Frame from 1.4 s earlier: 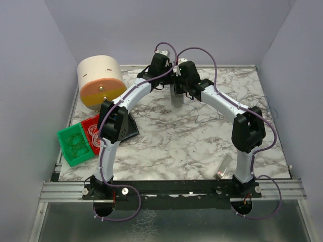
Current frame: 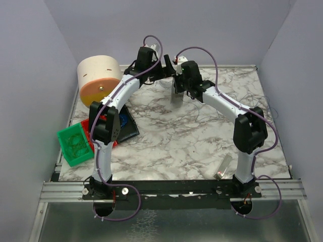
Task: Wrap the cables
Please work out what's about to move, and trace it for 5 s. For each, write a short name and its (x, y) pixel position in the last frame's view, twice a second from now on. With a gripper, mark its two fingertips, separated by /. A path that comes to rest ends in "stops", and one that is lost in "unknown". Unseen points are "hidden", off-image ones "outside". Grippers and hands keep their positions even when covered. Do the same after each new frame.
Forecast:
robot's left gripper: (163, 77)/(176, 73) (164, 74)/(177, 71) (166, 77)/(176, 77) (169, 78)/(176, 78) (171, 79)/(175, 79) (171, 79)/(173, 79) (171, 80)/(171, 80) (170, 80)/(170, 80) (169, 81)/(169, 81) stops
robot's right gripper: (174, 85)/(174, 85) (174, 85)/(174, 85) (174, 85)/(174, 85) (174, 86)/(174, 86) (175, 86)/(175, 86) (174, 87)/(174, 87) (171, 88)/(171, 88) (170, 90)/(172, 89) (177, 93)/(181, 91) (181, 86)/(186, 85) (182, 87)/(182, 87)

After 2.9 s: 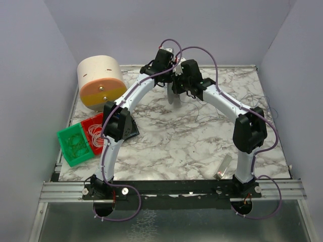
robot's left gripper: (171, 80)/(171, 80) (171, 80)/(171, 80) (169, 81)/(169, 81) (169, 82)/(169, 82) (169, 83)/(169, 83) (169, 83)/(170, 83) (167, 84)/(173, 84) (163, 83)/(174, 83) (159, 75)/(176, 74) (160, 82)/(167, 82) (171, 87)/(175, 87)
robot's right gripper: (172, 88)/(172, 88) (171, 89)/(171, 89) (173, 94)/(177, 92) (182, 84)/(187, 82) (180, 89)/(183, 88) (183, 87)/(183, 87) stops

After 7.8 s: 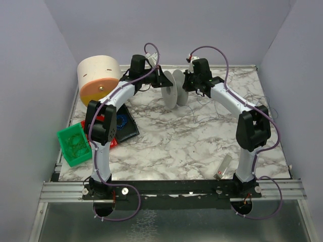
robot's left gripper: (173, 84)/(173, 84) (166, 87)/(166, 87) (165, 86)/(167, 86) (157, 87)/(164, 86) (153, 77)/(164, 76) (169, 76)/(183, 79) (164, 80)/(178, 82) (166, 81)/(175, 82) (167, 84)/(172, 84) (168, 85)/(171, 85) (168, 85)/(168, 85)

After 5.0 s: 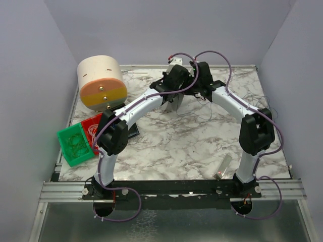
grey cable spool: (173, 94) (172, 92) (172, 94) (178, 98) (181, 102) (182, 103) (184, 102) (181, 97) (179, 94) (182, 99) (187, 107)
robot's left gripper: (168, 85)/(168, 85) (165, 83)/(165, 83) (167, 84)/(167, 84) (175, 90)/(175, 90) (177, 91)/(177, 92) (173, 93)/(178, 97) (175, 96)/(176, 97) (172, 93)/(172, 93) (169, 90)/(169, 90) (174, 96)/(174, 96) (181, 101)/(181, 101)
robot's right gripper: (180, 91)/(180, 91) (174, 91)/(178, 90) (176, 86)/(184, 80) (187, 96)/(190, 82) (184, 98)/(184, 95) (182, 100)/(182, 100) (184, 97)/(184, 97) (196, 91)/(199, 83) (196, 98)/(201, 86) (197, 95)/(199, 78) (193, 106)/(192, 100)

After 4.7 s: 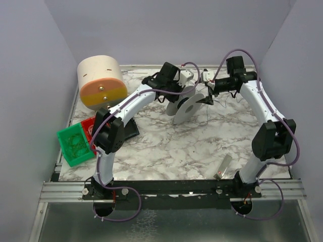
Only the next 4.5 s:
robot's left gripper: (178, 99)/(178, 99) (181, 101)/(181, 101) (178, 90)/(184, 97) (178, 86)/(188, 94) (181, 90)/(191, 96) (181, 92)/(187, 96) (182, 93)/(186, 96) (181, 92)/(185, 94) (177, 93)/(177, 93) (177, 93)/(177, 93)
robot's right gripper: (195, 102)/(194, 84) (193, 106)/(193, 106) (194, 106)/(194, 106) (194, 106)/(194, 106) (193, 106)/(193, 106) (193, 104)/(193, 104) (193, 103)/(193, 103) (193, 100)/(193, 98) (196, 99)/(198, 88) (195, 103)/(198, 90)

